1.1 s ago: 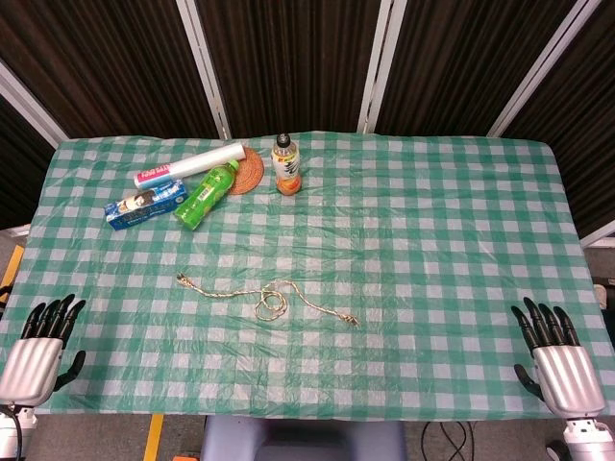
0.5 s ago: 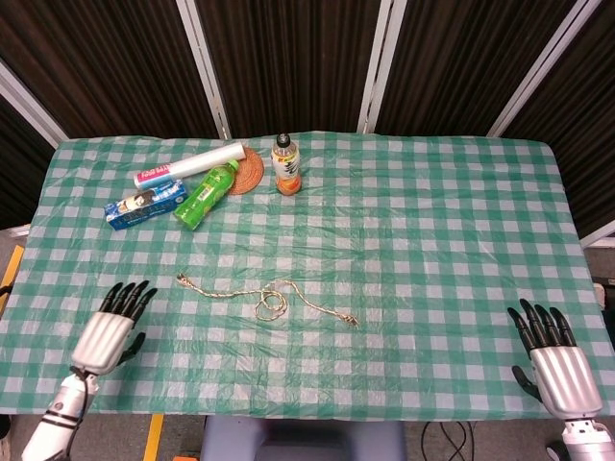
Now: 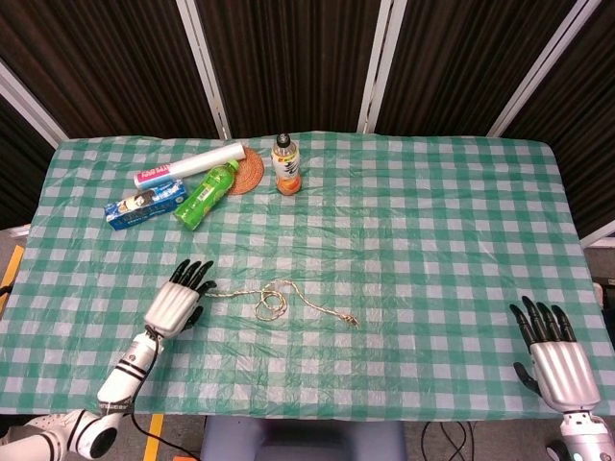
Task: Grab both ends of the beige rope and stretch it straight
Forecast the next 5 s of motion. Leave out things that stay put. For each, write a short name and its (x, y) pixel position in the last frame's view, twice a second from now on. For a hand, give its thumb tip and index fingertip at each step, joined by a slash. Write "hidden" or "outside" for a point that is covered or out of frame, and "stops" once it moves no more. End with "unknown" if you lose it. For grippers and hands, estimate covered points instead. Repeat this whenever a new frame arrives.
left robot hand: (201, 307)/(214, 284) (201, 291)/(208, 280) (194, 289)/(199, 280) (191, 288)/(196, 280) (187, 287)/(191, 279) (180, 290)/(185, 281) (171, 295)/(176, 287) (171, 294)/(176, 287) (170, 294)/(175, 286) (168, 293)/(172, 285) (155, 291)/(159, 283)
right robot hand: (516, 364)/(511, 306) (520, 362)/(517, 303) (519, 362)/(516, 303) (519, 362)/(516, 303) (514, 361)/(509, 303) (478, 351)/(468, 305) (413, 334)/(404, 312) (368, 324)/(361, 307) (346, 317)/(341, 306) (343, 315)/(339, 306) (366, 303)/(362, 293)

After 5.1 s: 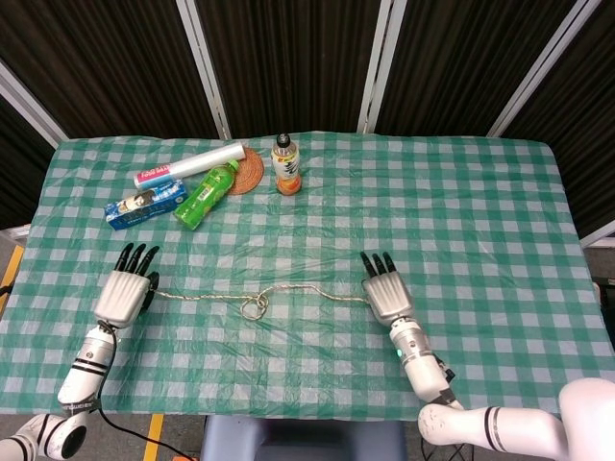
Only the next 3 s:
beige rope: (259, 297) (288, 297) (309, 297) (312, 302) stops
left robot hand: (152, 291)/(156, 282) (133, 291)/(137, 282) (127, 292)/(131, 285) (134, 297)/(138, 289) (140, 304)/(146, 288) (135, 311)/(145, 269) (124, 312)/(128, 264)
right robot hand: (371, 300)/(367, 290) (440, 296)/(436, 286) (486, 300)/(484, 289) (488, 306)/(485, 295) (486, 311)/(482, 295) (492, 312)/(483, 274) (507, 313)/(500, 266)

